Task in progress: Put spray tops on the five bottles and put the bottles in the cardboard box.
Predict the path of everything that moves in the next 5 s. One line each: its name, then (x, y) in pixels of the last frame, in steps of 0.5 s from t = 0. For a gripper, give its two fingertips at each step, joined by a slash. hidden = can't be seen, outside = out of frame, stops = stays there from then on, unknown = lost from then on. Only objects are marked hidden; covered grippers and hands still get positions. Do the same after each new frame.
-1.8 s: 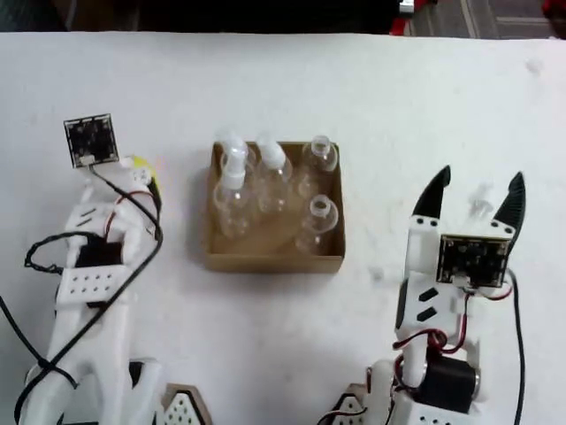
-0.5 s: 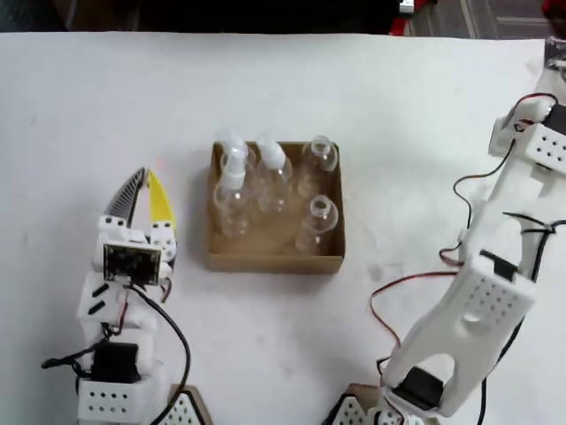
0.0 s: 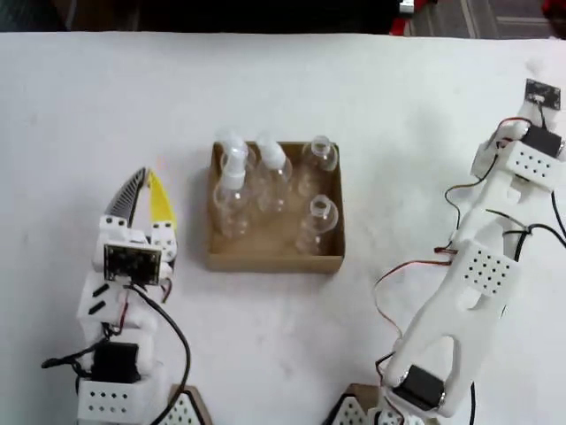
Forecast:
right gripper: (479, 189)/(522, 210) (475, 198)/(506, 215) (481, 200)/(494, 209) (491, 188)/(505, 196) (532, 135)/(547, 143) (519, 109)/(537, 115) (448, 97)/(470, 99) (406, 73)/(428, 72) (363, 48)/(386, 45) (329, 30)/(351, 26) (326, 29)/(348, 27)

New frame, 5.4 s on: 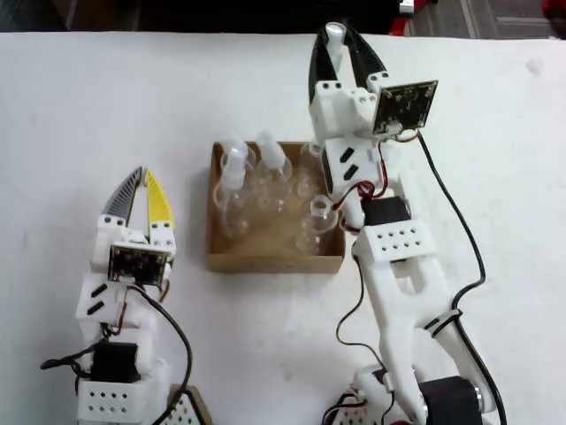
white spray top: (335, 42) (330, 82) (333, 94) (336, 99) (335, 111) (335, 120) (335, 129) (333, 140) stops
right gripper: (324, 27)/(346, 25) (319, 67)/(339, 66) (322, 81)/(341, 79) (327, 86)/(345, 84) (325, 97)/(344, 96) (325, 106)/(345, 105) (325, 112)/(349, 110) (325, 109)/(363, 105) (321, 115)/(367, 111) (319, 115)/(365, 110) (316, 115)/(363, 109)

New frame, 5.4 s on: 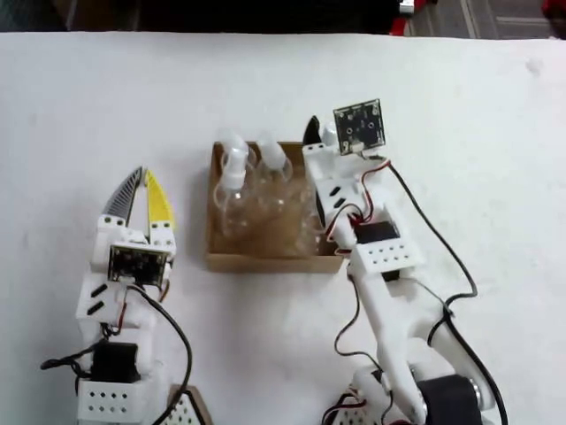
right gripper: (314, 115)/(361, 108) (400, 153)/(445, 153) (467, 194)/(509, 194) (459, 239)/(498, 219) (450, 251)/(485, 228) (412, 282)/(432, 250) (397, 294)/(408, 259) (396, 293)/(405, 260) (395, 292)/(402, 260) (397, 283)/(408, 249) (427, 285)/(448, 250)

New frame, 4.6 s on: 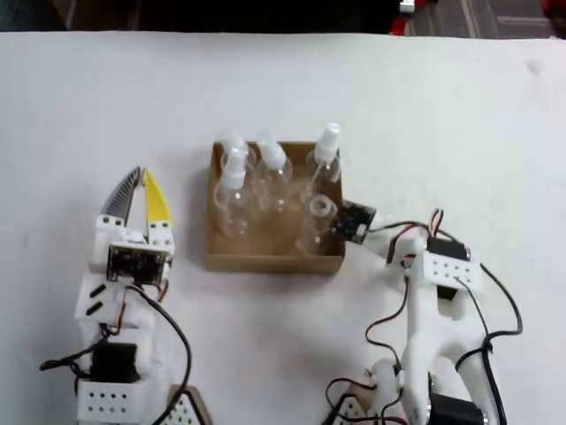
right gripper: (397, 282)/(409, 247) (425, 287)/(445, 252) (413, 292)/(426, 258) (404, 279)/(412, 249) (403, 277)/(413, 248) (402, 275)/(413, 247) (402, 276)/(414, 249) (407, 292)/(412, 262) (403, 291)/(407, 268) (404, 278)/(407, 265) (398, 249)/(406, 237)

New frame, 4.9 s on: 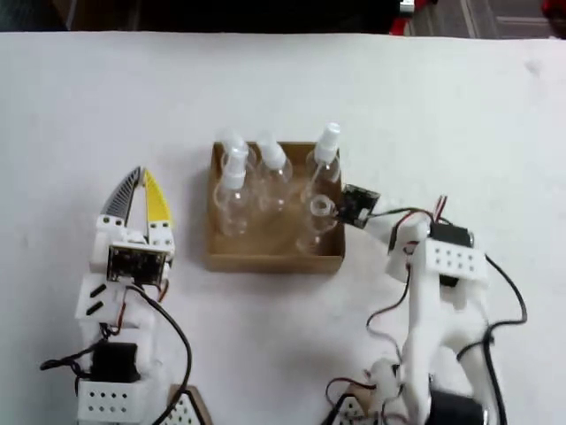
white spray top: hidden (376, 211) (339, 140) (318, 103) (316, 119) (314, 141) (320, 164) (328, 176) (333, 186) (332, 191) (331, 197)
right gripper: (405, 260)/(410, 247) (368, 203)/(389, 196) (325, 130)/(351, 122) (301, 93)/(328, 84) (299, 110)/(325, 102) (299, 134)/(323, 127) (307, 154)/(329, 149) (315, 164)/(337, 160) (321, 172)/(344, 169) (318, 174)/(351, 166) (317, 176)/(357, 165)

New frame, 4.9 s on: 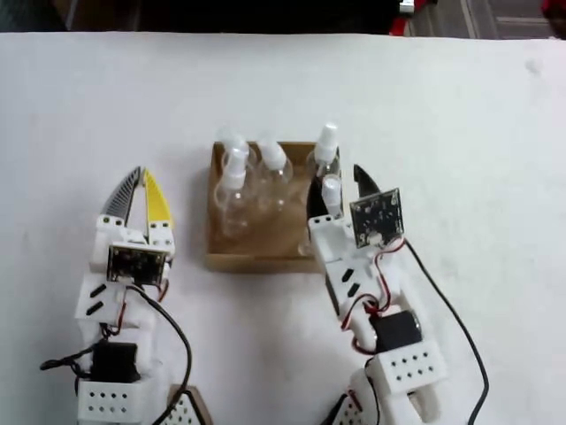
left gripper: (140, 166)/(146, 169) (140, 166)/(146, 169) (140, 166)/(146, 169) (99, 165)/(106, 166) (98, 202)/(104, 203) (129, 249)/(135, 251) (149, 278)/(155, 280) (153, 281)/(159, 283) (157, 284)/(164, 286) stops
right gripper: (316, 175)/(356, 165) (323, 177)/(365, 165) (398, 188)/(455, 178) (432, 226)/(493, 223) (411, 239)/(465, 237) (387, 273)/(435, 271) (372, 293)/(416, 291) stops

